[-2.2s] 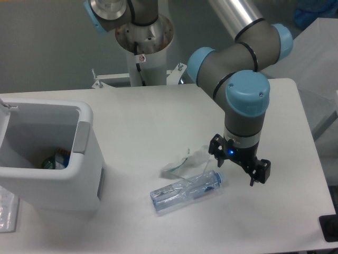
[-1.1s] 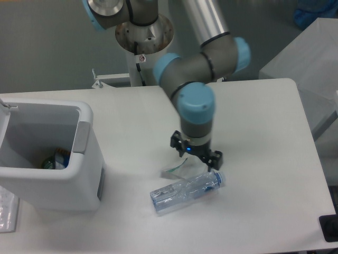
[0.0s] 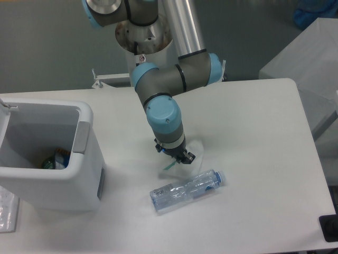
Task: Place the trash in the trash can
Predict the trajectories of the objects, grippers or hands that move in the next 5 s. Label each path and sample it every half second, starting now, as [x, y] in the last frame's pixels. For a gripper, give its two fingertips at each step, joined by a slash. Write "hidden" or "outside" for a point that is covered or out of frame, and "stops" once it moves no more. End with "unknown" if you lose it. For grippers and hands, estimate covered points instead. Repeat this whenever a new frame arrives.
clear plastic bag with green strip: [184, 160] [178, 155] [160, 148] [125, 138] [74, 124] [43, 136] [63, 158] stops
gripper: [178, 159]/[178, 159] [175, 149]/[175, 149] [163, 143]/[163, 143] [127, 128]/[127, 128] [65, 114]/[65, 114] [46, 130]/[21, 106] [66, 135]/[34, 107] [158, 186]/[124, 164] [193, 205]/[162, 187] [181, 207]/[155, 189] [176, 206]/[153, 188]

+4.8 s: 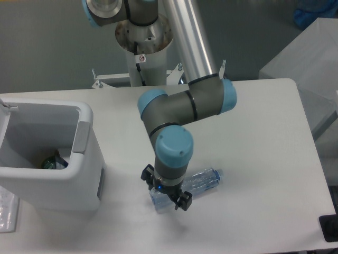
clear plastic bottle: [185, 189] [185, 189] [186, 189] [185, 184] [182, 180] [180, 183] [173, 189] [147, 176] [115, 154] [87, 140] [62, 132]
gripper: [176, 206]/[152, 188] [176, 206]/[154, 187] [175, 206]/[154, 187] [172, 205]/[155, 189] [168, 202]/[157, 192] [173, 206]/[161, 196] [174, 212]/[158, 202] [149, 195]/[129, 181] [117, 171]/[99, 151] [94, 142]/[77, 119] [50, 119]/[36, 96]

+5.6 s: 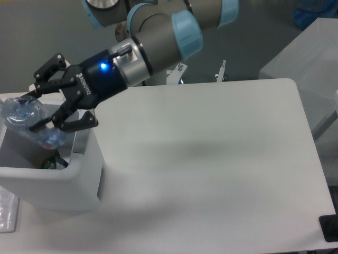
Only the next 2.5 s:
clear plastic bottle: [33, 123] [39, 165] [31, 168] stops
gripper: [35, 129]/[23, 104] [41, 141]/[21, 100] [131, 165]/[97, 139] [197, 166]/[164, 147] [222, 144]/[193, 127] [234, 136]/[208, 117]

